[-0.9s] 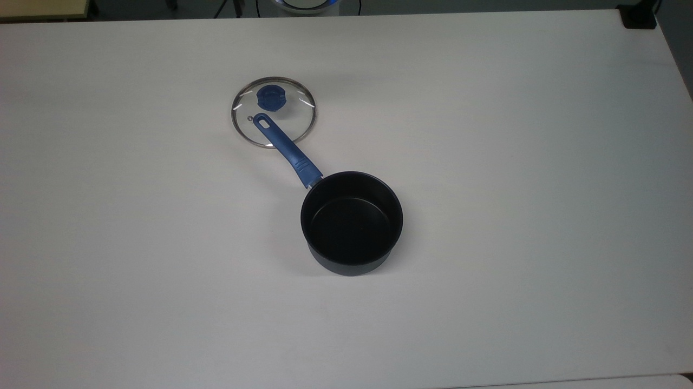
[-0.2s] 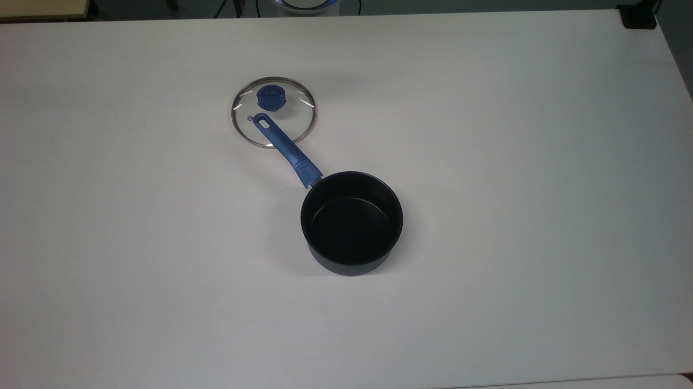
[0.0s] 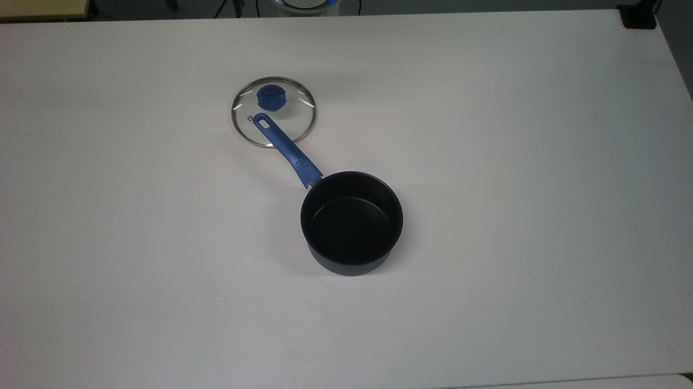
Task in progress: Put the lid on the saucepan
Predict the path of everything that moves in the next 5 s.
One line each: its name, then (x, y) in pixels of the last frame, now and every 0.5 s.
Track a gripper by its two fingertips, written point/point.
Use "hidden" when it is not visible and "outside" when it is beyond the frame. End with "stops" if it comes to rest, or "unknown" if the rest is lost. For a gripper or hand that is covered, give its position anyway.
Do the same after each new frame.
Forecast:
glass lid with blue knob: (274, 111) (274, 111) (274, 111) (274, 111) (280, 110) (279, 105) (274, 68) (286, 78) (314, 134) (339, 183) (352, 214)
robot gripper: outside (162, 30)/(228, 28) (201, 77)/(254, 71) (239, 88)/(287, 76) (265, 109)/(306, 99) (263, 104)/(295, 98) (256, 65)/(293, 57) (264, 71)/(305, 67) (293, 121)/(333, 129) (319, 168)/(356, 179) (333, 198)/(368, 213)

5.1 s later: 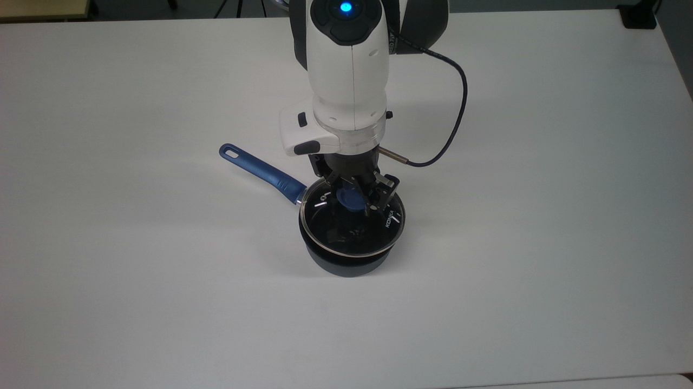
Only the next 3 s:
robot gripper: (332, 199)/(367, 214) (332, 203)/(365, 219) (332, 205)/(366, 221) (327, 202)/(373, 224) (296, 134)/(352, 161) (236, 38)/(295, 64) outside

